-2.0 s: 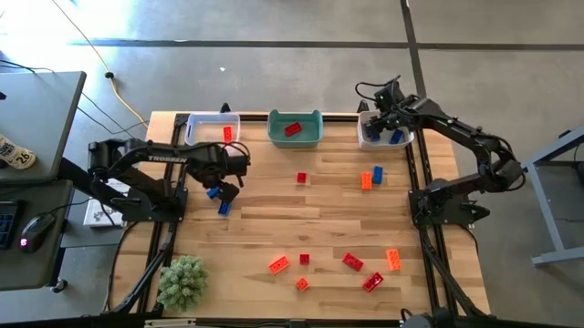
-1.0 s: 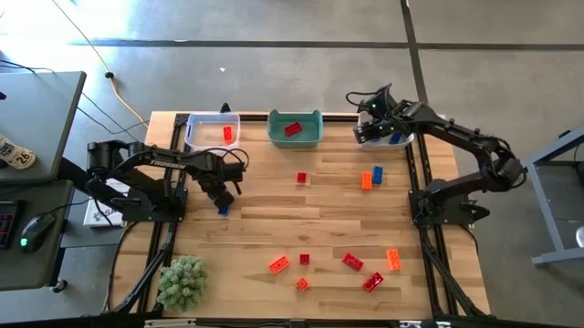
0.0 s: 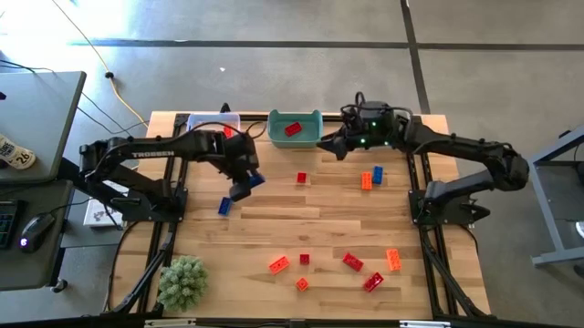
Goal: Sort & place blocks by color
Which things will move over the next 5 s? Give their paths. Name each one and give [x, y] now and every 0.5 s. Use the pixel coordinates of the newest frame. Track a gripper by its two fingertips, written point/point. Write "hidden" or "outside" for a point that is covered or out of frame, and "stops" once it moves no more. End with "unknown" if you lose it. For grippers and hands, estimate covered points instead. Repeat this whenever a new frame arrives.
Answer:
blue block: [256, 180] [277, 171] [291, 164] [293, 159] hidden hidden hidden hidden hidden hidden hidden
robot's left gripper: [251, 181]/[252, 185] [277, 172]/[277, 175] [291, 164]/[291, 168] [293, 162]/[293, 166] [293, 155]/[293, 162] [291, 148]/[293, 160] [289, 149]/[291, 162] [286, 159]/[288, 170] [284, 175]/[286, 186] [277, 194]/[279, 206] [266, 208]/[270, 220]
robot's right gripper: [317, 145]/[321, 140] [307, 155]/[309, 142] [298, 163]/[300, 150] [290, 161]/[291, 152] [291, 156]/[291, 152] [319, 136]/[321, 133] [365, 119]/[369, 118] [381, 126]/[385, 125] [380, 133]/[390, 130] [372, 136]/[380, 135] [361, 147]/[369, 145]

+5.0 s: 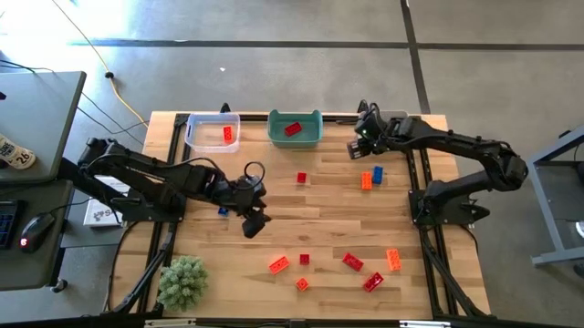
orange block: [279, 265] [279, 265] [279, 265] [279, 265] [281, 265] [284, 263] [283, 241] [274, 192] [252, 151] [224, 122] [217, 130]
robot's left gripper: [266, 208]/[270, 220] [262, 227]/[267, 240] [266, 247]/[271, 260] [273, 259]/[278, 272] [274, 261]/[279, 274] [278, 258]/[279, 265] [276, 242]/[277, 249] [270, 192]/[272, 198] [239, 139]/[243, 144] [217, 128]/[222, 132] [211, 132]/[220, 139]
robot's right gripper: [361, 147]/[369, 145] [356, 155]/[363, 152] [353, 161]/[361, 158] [353, 161]/[360, 158] [353, 161]/[360, 158] [352, 161]/[360, 158] [352, 162]/[359, 159] [347, 174]/[354, 171] [346, 197]/[352, 194] [349, 216]/[356, 212] [353, 231]/[360, 224]

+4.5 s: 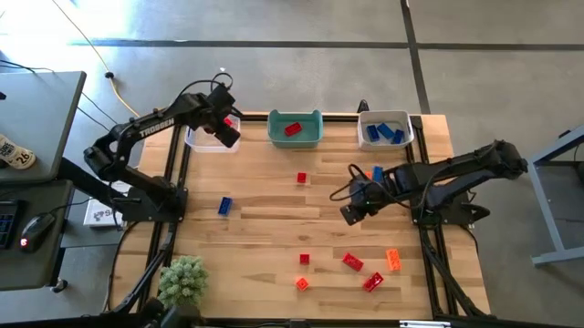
orange block: [224, 122] [217, 130] [210, 138] hidden hidden hidden hidden hidden hidden hidden hidden
red block: [352, 262] [352, 262] [352, 262] hidden hidden hidden [316, 175] [312, 134] [309, 112] hidden hidden
robot's left gripper: [217, 128]/[222, 132] [211, 132]/[220, 139] [224, 140]/[233, 146] [231, 145]/[240, 152] [233, 149]/[241, 157] [234, 148]/[241, 157] [236, 148]/[243, 158] [235, 149]/[243, 157] [234, 150]/[244, 156] [236, 156]/[245, 161] [237, 158]/[246, 164]
robot's right gripper: [349, 216]/[356, 212] [353, 231]/[360, 224] [354, 255]/[361, 246] [350, 272]/[356, 262] [350, 266]/[355, 259] [348, 258]/[352, 253] [324, 211]/[329, 208] [303, 136]/[307, 133] [303, 114]/[308, 111] [304, 123]/[311, 119] [303, 122]/[311, 116]

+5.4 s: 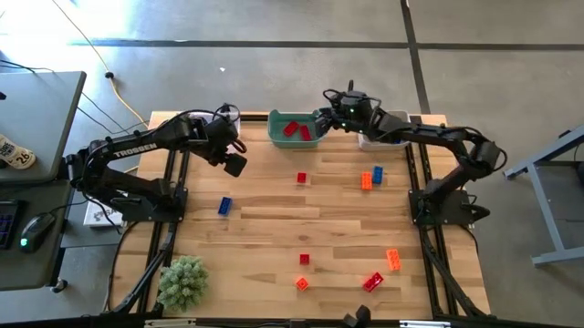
blue block: [224, 206] [224, 206] [224, 206] [224, 206] hidden hidden [259, 197] [269, 189] [277, 169] [276, 157] [276, 157]
robot's left gripper: [227, 162]/[237, 168] [215, 178]/[227, 183] [213, 195]/[225, 200] [216, 204]/[227, 209] [216, 207]/[227, 212] [222, 206]/[225, 210] [255, 199]/[256, 205] [270, 187]/[270, 194] [279, 167]/[278, 174] [274, 153]/[274, 159] [275, 156]/[276, 162]
robot's right gripper: [310, 116]/[319, 111] [308, 122]/[318, 116] [306, 129]/[316, 122] [306, 129]/[316, 123] [306, 129]/[317, 123] [300, 141]/[309, 134] [291, 165]/[298, 161] [289, 173]/[297, 173] [287, 158]/[294, 157] [285, 144]/[294, 141] [277, 155]/[286, 152]

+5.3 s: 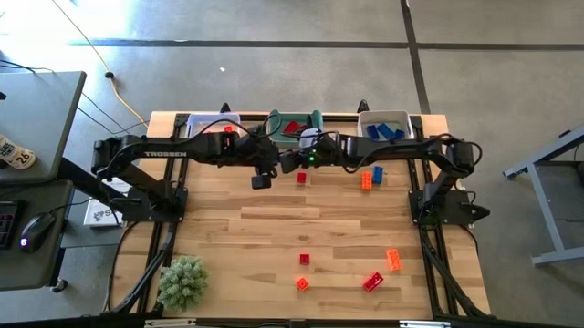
robot's left gripper: [276, 155]/[277, 162] [276, 154]/[277, 164] [275, 149]/[276, 162] [269, 139]/[274, 151] stops
robot's right gripper: [279, 159]/[286, 156] [282, 157]/[284, 156] [302, 154]/[305, 152] [344, 120]/[347, 119] [379, 113]/[383, 112] [387, 124]/[391, 123] [386, 129]/[395, 125] [378, 147]/[388, 143] [374, 175]/[384, 170] [371, 193]/[381, 188] [387, 205]/[398, 201]

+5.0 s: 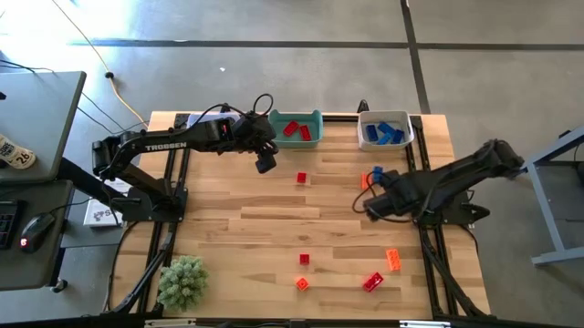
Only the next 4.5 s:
orange block: [393, 260] [393, 260] hidden hidden hidden hidden [328, 216] [309, 197] [311, 201] [310, 203]
red block: [372, 282] [372, 282] [372, 282] [372, 282] [368, 285] [356, 295] stops
robot's left gripper: [271, 137]/[276, 149] [271, 137]/[276, 148] [271, 137]/[277, 148] [271, 137]/[277, 148] [271, 137]/[277, 148] [276, 147]/[280, 158] [282, 162]/[281, 174] [291, 176]/[285, 189] [301, 188]/[293, 202] [304, 187]/[297, 201]
robot's right gripper: [387, 205]/[398, 201] [385, 232]/[397, 229] [387, 253]/[402, 252] [387, 260]/[402, 259] [386, 267]/[392, 267] [359, 256]/[365, 256] [327, 224]/[332, 223] [307, 204]/[310, 201] [312, 208]/[312, 205] [311, 210]/[310, 207]

